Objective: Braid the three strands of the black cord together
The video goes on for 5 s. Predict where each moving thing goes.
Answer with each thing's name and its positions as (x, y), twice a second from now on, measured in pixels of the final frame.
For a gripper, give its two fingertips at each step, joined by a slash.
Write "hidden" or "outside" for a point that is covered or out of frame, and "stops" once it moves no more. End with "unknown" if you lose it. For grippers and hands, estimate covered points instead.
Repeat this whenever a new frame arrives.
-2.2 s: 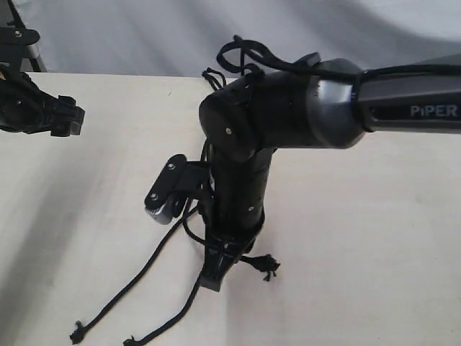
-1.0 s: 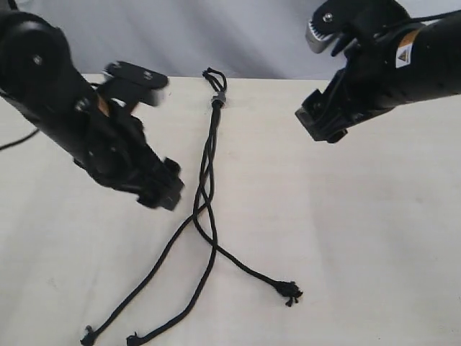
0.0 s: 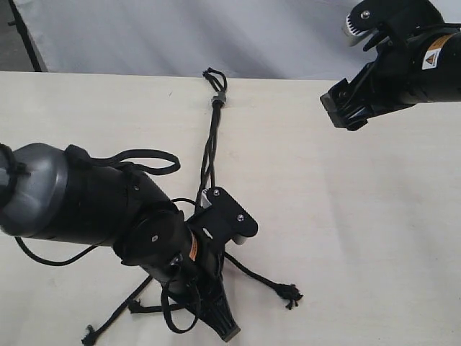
black three-strand cord: (195, 226) (189, 222) (186, 223) (210, 226) (211, 226) (211, 226) (211, 226) (211, 226) (209, 225) (203, 217) (200, 213)
robot's left gripper: (207, 299)/(210, 303) (164, 253)/(165, 255) (143, 264)/(143, 265) (199, 306)/(200, 307) (190, 293)/(200, 307) (83, 125)/(84, 125) (57, 114)/(58, 114) stops
robot's right gripper: (326, 104)/(378, 68) (325, 104)/(377, 68) (324, 102)/(377, 68) (323, 101)/(376, 68) (323, 101)/(376, 69) (281, 129)/(336, 110) (160, 292)/(182, 266) outside/(222, 312) (225, 325)/(228, 321) (235, 259)/(236, 257) (238, 246)/(238, 244)

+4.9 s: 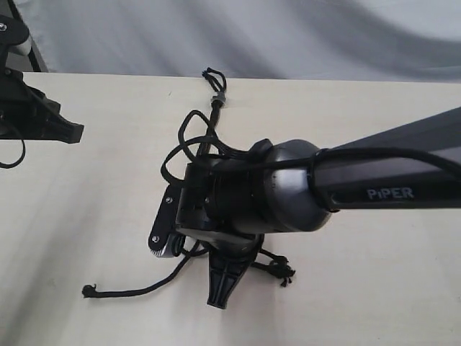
black three-strand cord: (202, 212) (193, 219) stops
robot's left gripper: (57, 112)/(58, 112) (57, 112)/(58, 112) (57, 112)/(58, 112) (56, 108)/(57, 108) outside outside outside outside outside outside outside
robot's right gripper: (245, 250)/(245, 248) (229, 302)/(229, 300) (224, 310)/(224, 308) (194, 316)/(215, 241) (195, 126)/(275, 35) (197, 121)/(279, 30) stops

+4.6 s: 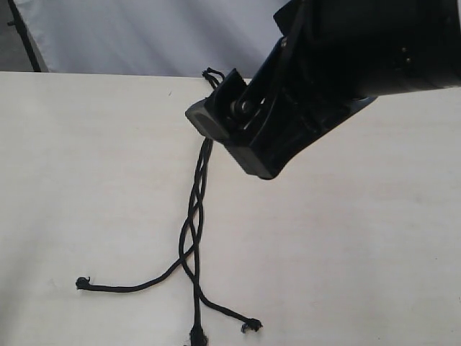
robot's right gripper: (195, 119)/(277, 28) (195, 119)/(277, 28) (185, 81)/outside (145, 37)/outside (245, 153)/(328, 63) (316, 330)/(367, 210) outside/(356, 263) (339, 322)/(391, 230) outside (453, 216)/outside (448, 225)/outside

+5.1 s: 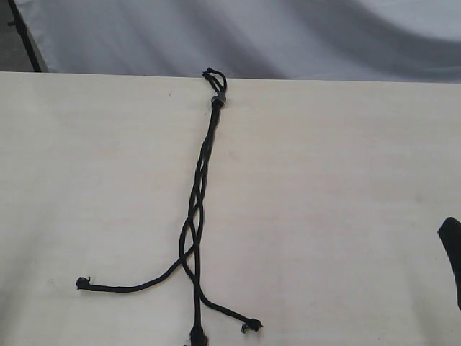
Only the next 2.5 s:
robot's right gripper: (448, 225)/outside (447, 229)/outside outside stops

